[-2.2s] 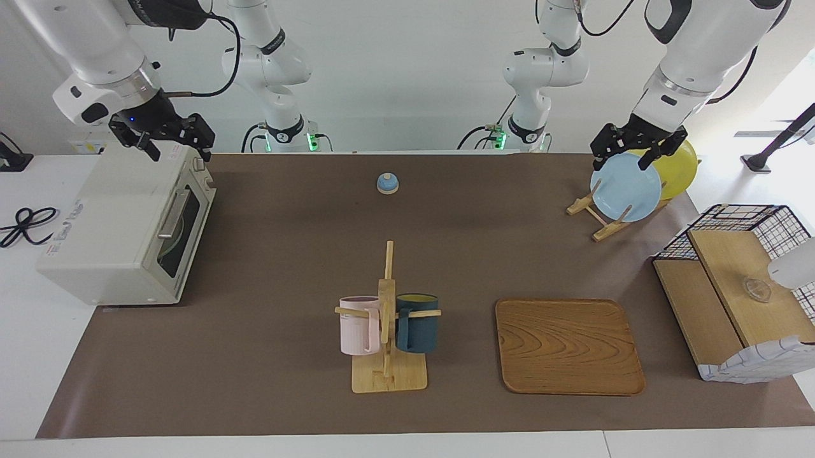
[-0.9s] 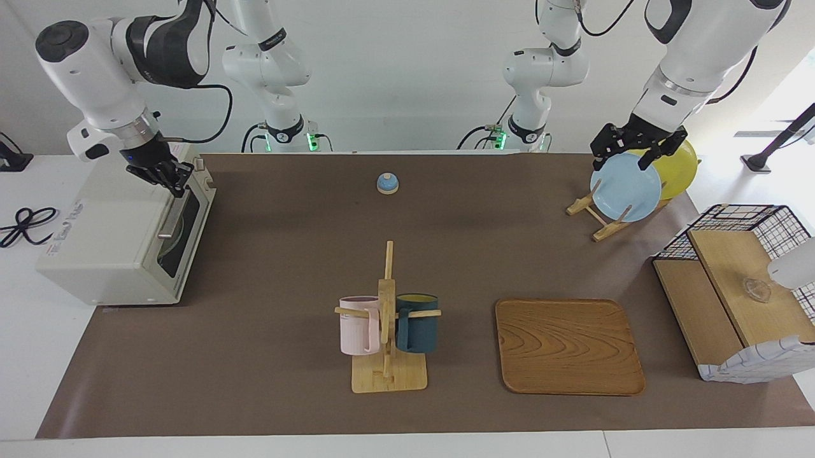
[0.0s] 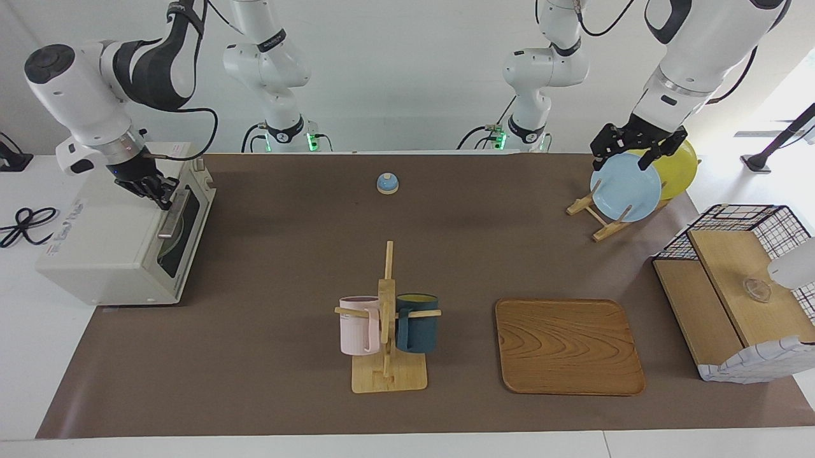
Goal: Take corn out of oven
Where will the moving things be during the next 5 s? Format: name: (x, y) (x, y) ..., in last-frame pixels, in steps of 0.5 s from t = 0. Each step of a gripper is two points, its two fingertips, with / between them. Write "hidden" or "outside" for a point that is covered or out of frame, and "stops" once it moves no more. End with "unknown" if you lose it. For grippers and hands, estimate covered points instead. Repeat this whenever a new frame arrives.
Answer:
toaster oven door: (183, 233) (183, 233) (184, 233) (195, 234) (210, 240) (218, 247) stops
light green plate: hidden hidden hidden (160, 234) (166, 234) (170, 235) (173, 237) (175, 237) stops
yellow corn cob: hidden hidden hidden (162, 229) (169, 229) (177, 230) (184, 230) stops
robot's right gripper: (166, 207)/(166, 207) (168, 210)/(169, 210) (172, 213)/(172, 213) (200, 222)/(201, 222) (235, 247)/(236, 247) (253, 263)/(254, 263) (256, 268)/(257, 268) (264, 273)/(264, 273) (221, 249)/(235, 251) (202, 239)/(213, 241) (206, 240)/(217, 242)

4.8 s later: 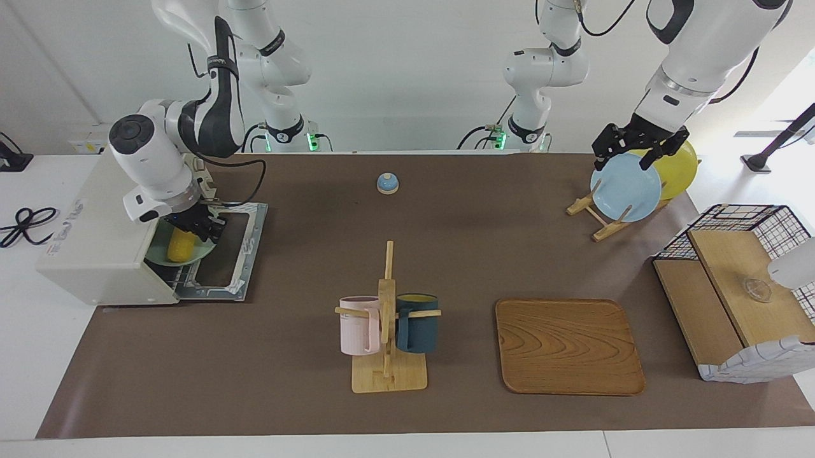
light green plate: (180, 237) (180, 237) (182, 237) (195, 239) (276, 243) (353, 248) (382, 252) stops
yellow corn cob: (183, 233) (189, 233) (192, 233) (202, 234) (261, 239) (339, 243) (370, 247) (390, 252) stops
robot's left gripper: (601, 168)/(643, 166) (601, 168)/(643, 166) (601, 168)/(643, 166) (601, 168)/(643, 166) (601, 168)/(643, 166) (601, 168)/(643, 166) (599, 169)/(641, 167) (585, 174)/(627, 174) (485, 187)/(523, 186) (397, 209)/(432, 211) (370, 238)/(405, 242)
robot's right gripper: (205, 239)/(215, 241) (214, 240)/(225, 242) (218, 242)/(226, 243) (228, 238)/(229, 238) (309, 236)/(310, 236) (386, 247)/(387, 247) (413, 253)/(415, 253) (350, 250)/(366, 253) (293, 249)/(299, 251) (255, 253)/(261, 254) (263, 254)/(264, 254)

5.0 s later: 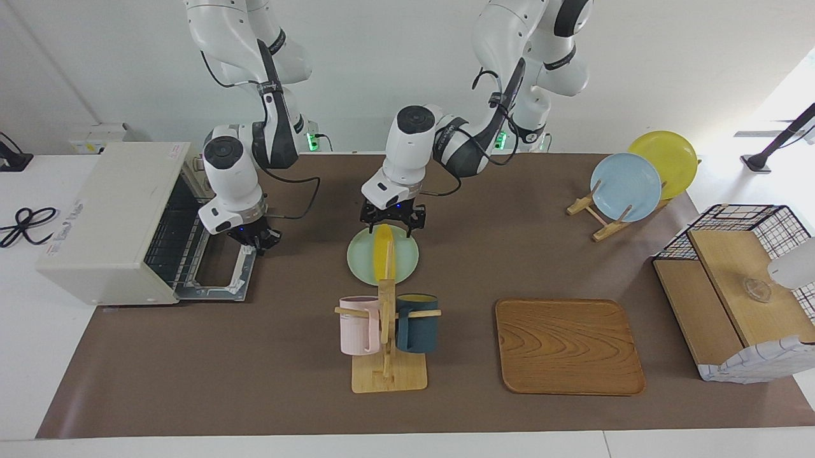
toaster oven door: (222, 251) (221, 250) (210, 243) (185, 233) stops
yellow corn cob: (383, 253) (385, 253) (385, 255) (401, 255) (462, 262) (528, 299) (563, 331) (567, 339) stops
robot's left gripper: (371, 236)/(405, 240) (368, 250)/(401, 257) (368, 254)/(399, 261) (386, 256)/(406, 259) (452, 260)/(474, 260) (525, 302)/(546, 301) (557, 341)/(578, 340) (557, 346)/(581, 346) (567, 319)/(605, 320) (603, 215)/(646, 216) (607, 140)/(648, 140)
robot's right gripper: (262, 254)/(263, 254) (262, 254)/(262, 254) (241, 235)/(242, 235) (169, 209)/(170, 209) (168, 191)/(169, 191) (176, 167)/(180, 167) (176, 161)/(215, 161) (180, 170)/(227, 168) (174, 165)/(221, 164) stops

